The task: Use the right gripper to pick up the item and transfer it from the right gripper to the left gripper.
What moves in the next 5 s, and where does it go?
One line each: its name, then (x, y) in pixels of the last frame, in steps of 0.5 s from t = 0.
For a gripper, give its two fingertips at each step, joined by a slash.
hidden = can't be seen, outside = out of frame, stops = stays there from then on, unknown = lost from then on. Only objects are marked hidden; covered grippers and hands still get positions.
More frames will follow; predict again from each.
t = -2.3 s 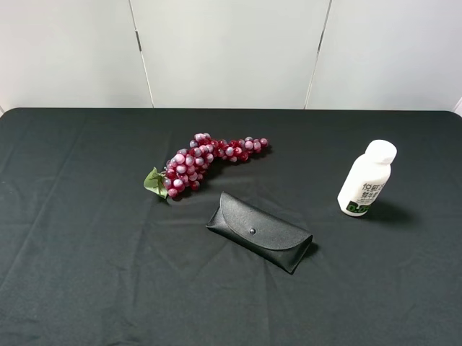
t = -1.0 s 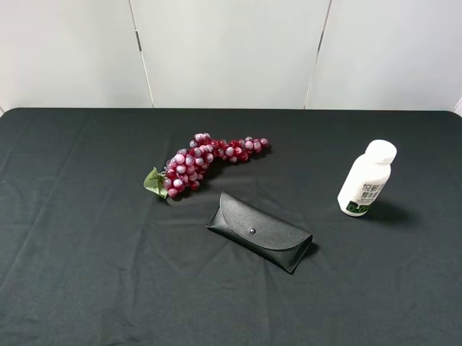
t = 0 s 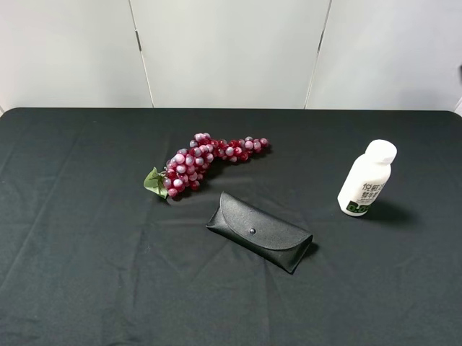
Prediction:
white milk bottle: (367, 179) (367, 179) (367, 179) (367, 179) (367, 179) (367, 179) (367, 179) (367, 179) (368, 178) (369, 157) (367, 139)
right gripper: outside (399, 130)/(461, 130) (368, 145)/(432, 144) (348, 157)/(409, 157) (341, 173)/(398, 171) (338, 181)/(394, 180) (337, 183)/(394, 181) (344, 183)/(391, 182) (355, 182)/(386, 180) (355, 159)/(387, 158) (351, 139)/(385, 141)

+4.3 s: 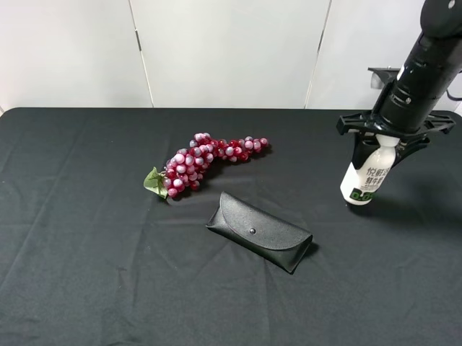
white milk bottle: (370, 165) (368, 147) (364, 130) (350, 118) (336, 106) (305, 111) (269, 123) (251, 125) (247, 123) (240, 119) (237, 118)
right gripper: (357, 168)/(388, 166) (353, 148)/(386, 149) (348, 129)/(383, 132) (336, 113)/(370, 120) (324, 98)/(357, 108) (297, 105)/(332, 108) (266, 118)/(302, 113) (250, 121)/(286, 113) (247, 118)/(283, 110) (241, 112)/(277, 107) (238, 110)/(274, 105)

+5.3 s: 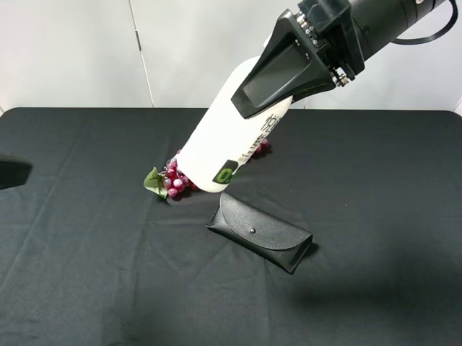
right gripper: (238, 110)/(274, 105) (236, 106)/(271, 102) (235, 105)/(271, 102) (235, 104)/(271, 102) (235, 104)/(271, 101) (235, 103)/(271, 101) (235, 103)/(271, 101) (235, 103)/(271, 101) (235, 103)/(271, 101) (235, 103)/(271, 101) (229, 93)/(277, 98)
left gripper: (30, 172)/(0, 123) (101, 175)/(61, 115) (139, 162)/(99, 97) (189, 164)/(148, 94) (226, 168)/(185, 99) (263, 172)/(222, 105) (271, 163)/(229, 98) (273, 156)/(231, 94) (272, 153)/(234, 98) (266, 150)/(239, 110) (262, 153)/(238, 118)

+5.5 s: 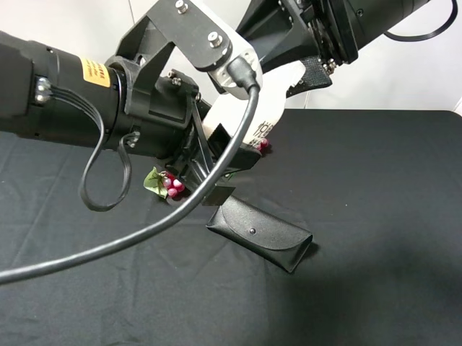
white milk bottle: (241, 120) (241, 119) (242, 119) (243, 117) (243, 115) (243, 115) (243, 115) (243, 115) (243, 115) (241, 102) (238, 88)
right gripper: (220, 78)/(285, 94) (243, 42)/(301, 52) (266, 6)/(316, 9) outside outside outside outside outside outside outside outside
left gripper: (258, 159)/(235, 124) (259, 159)/(235, 124) (259, 159)/(235, 124) (260, 157)/(236, 123) (261, 155)/(237, 120) (261, 155)/(237, 120) (261, 155)/(237, 120) (261, 155)/(237, 120) (261, 155)/(237, 120) (257, 145)/(233, 110) (254, 134)/(230, 98)

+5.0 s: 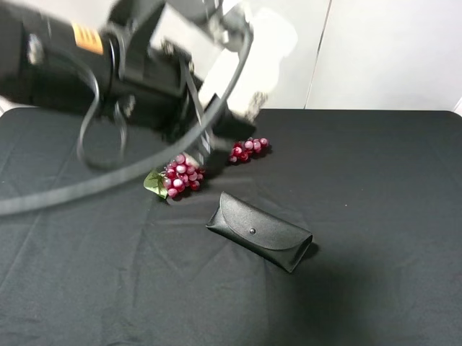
white milk bottle: (238, 86) (184, 62) (120, 55) (58, 78) (51, 110) (38, 128) (34, 145) (45, 164) (52, 170) (54, 174) (58, 175)
left gripper: (253, 133)/(230, 97) (202, 98)/(173, 69) (144, 82)/(107, 59) (86, 101)/(45, 81) (77, 128)/(39, 112) (64, 143)/(26, 129) (60, 159)/(23, 147) (68, 177)/(33, 167) (75, 180)/(38, 173) (82, 177)/(34, 176) (86, 175)/(31, 175)

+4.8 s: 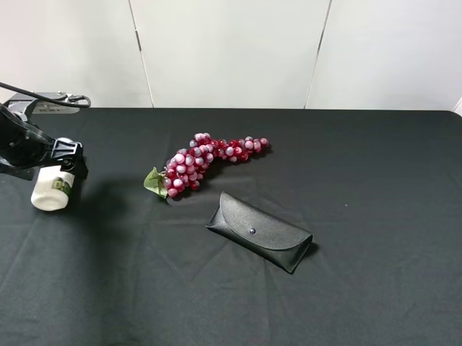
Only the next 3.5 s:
left gripper: (86, 175)/(32, 177) (84, 172)/(28, 173) (81, 167)/(23, 168) outside outside outside outside outside

